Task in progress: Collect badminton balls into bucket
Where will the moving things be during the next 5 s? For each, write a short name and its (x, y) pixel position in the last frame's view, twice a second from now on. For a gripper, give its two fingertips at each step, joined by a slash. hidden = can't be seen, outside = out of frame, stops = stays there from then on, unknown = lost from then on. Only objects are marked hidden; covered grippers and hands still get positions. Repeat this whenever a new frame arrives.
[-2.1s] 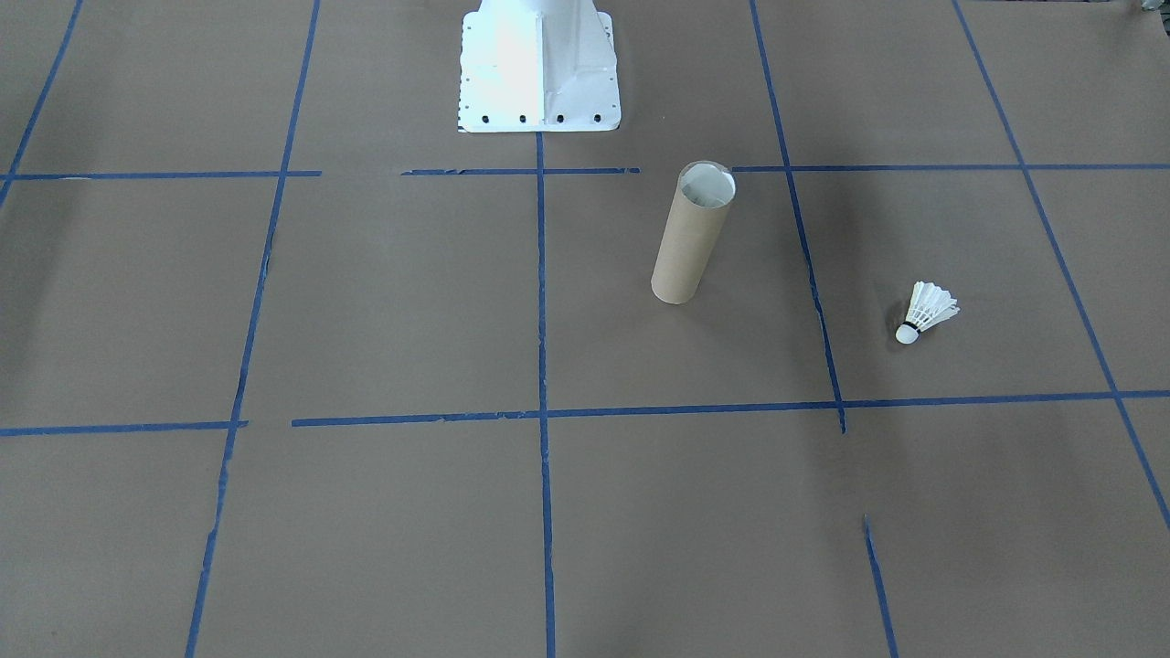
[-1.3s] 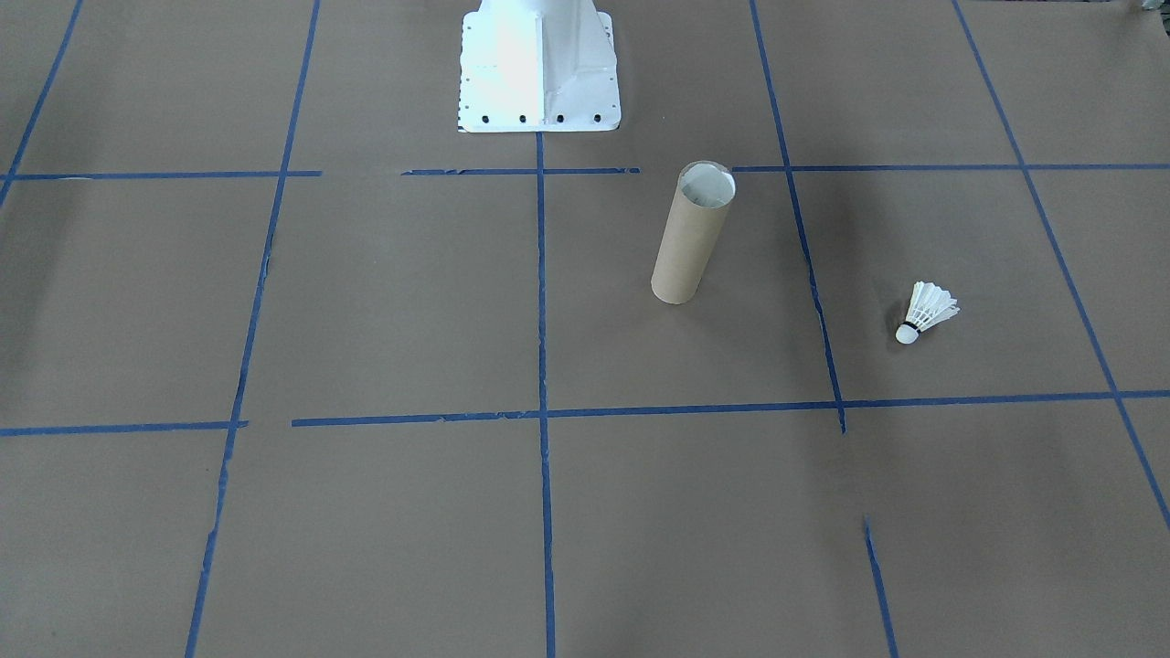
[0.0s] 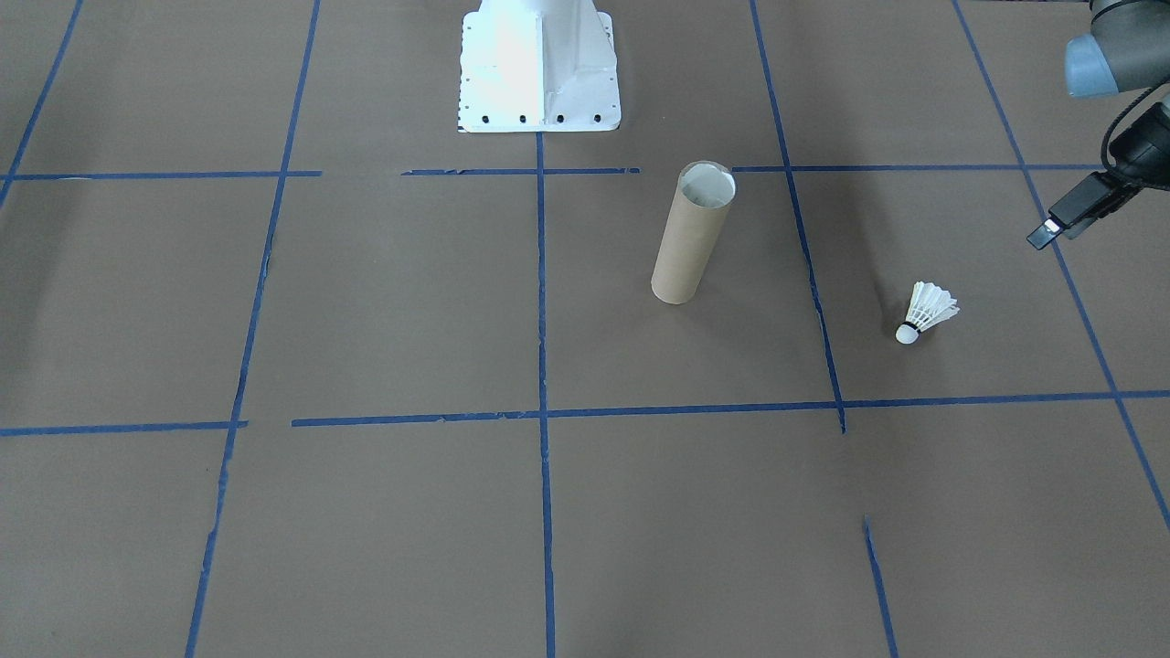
white feather shuttlecock: (927, 311) (927, 311) (927, 311) (927, 311) (927, 311) (927, 299) (921, 257) (884, 215) (845, 180) (804, 176) (771, 169)
black robot gripper: (1031, 241)/(1038, 247) (998, 262)/(1006, 268) (964, 283)/(973, 290) (931, 304)/(940, 311) (925, 309)/(933, 316) (922, 301)/(929, 306) (916, 256)/(922, 262) (871, 209)/(879, 215) (826, 171)/(835, 176) (779, 169)/(788, 172) (744, 165)/(753, 166)

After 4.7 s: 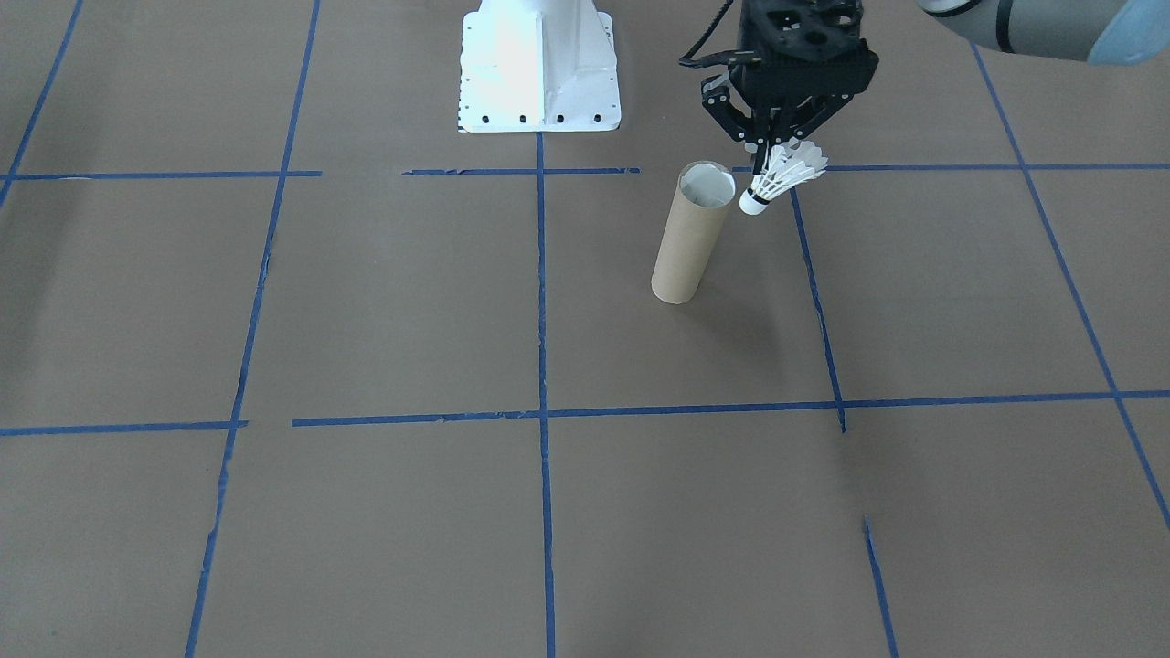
white feather shuttlecock: (784, 174) (759, 164) (735, 155) (723, 148) (723, 146) (717, 159) (711, 173) (706, 186) stops
black robot gripper: (757, 168)/(766, 170) (732, 162)/(742, 162) (707, 156)/(718, 154) (695, 152)/(706, 149) (704, 152)/(718, 149) (776, 176)/(823, 181) (848, 199)/(928, 213) (918, 221)/(1029, 243) outside outside outside

